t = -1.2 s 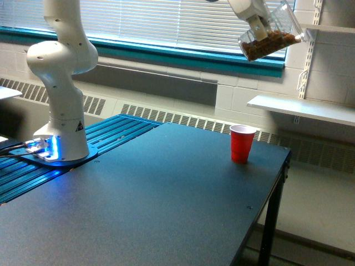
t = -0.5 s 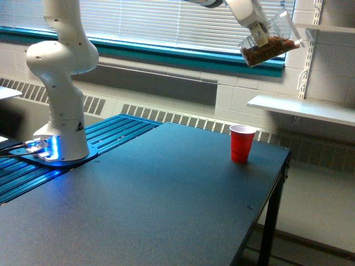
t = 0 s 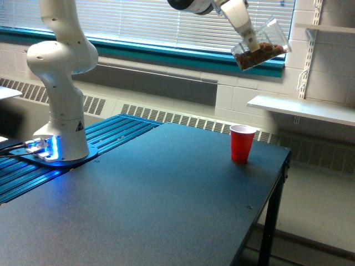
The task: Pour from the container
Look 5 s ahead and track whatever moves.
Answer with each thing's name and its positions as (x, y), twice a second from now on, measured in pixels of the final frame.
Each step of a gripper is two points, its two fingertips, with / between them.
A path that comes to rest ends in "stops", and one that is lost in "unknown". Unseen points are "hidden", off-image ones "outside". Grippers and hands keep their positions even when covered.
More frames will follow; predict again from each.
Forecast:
clear plastic container: (261, 45) (256, 51) (249, 61) (243, 70) (236, 80) (229, 90) (226, 96) (227, 100) (228, 103) (230, 103) (232, 103)
gripper: (257, 53)/(257, 53) (252, 58)/(252, 58) (245, 68)/(244, 68) (240, 74)/(239, 74) (232, 86)/(231, 86) (226, 95)/(225, 95) (223, 101)/(222, 101) (225, 103)/(223, 103) (226, 106)/(224, 106) (228, 107)/(226, 107) (229, 106)/(228, 106)

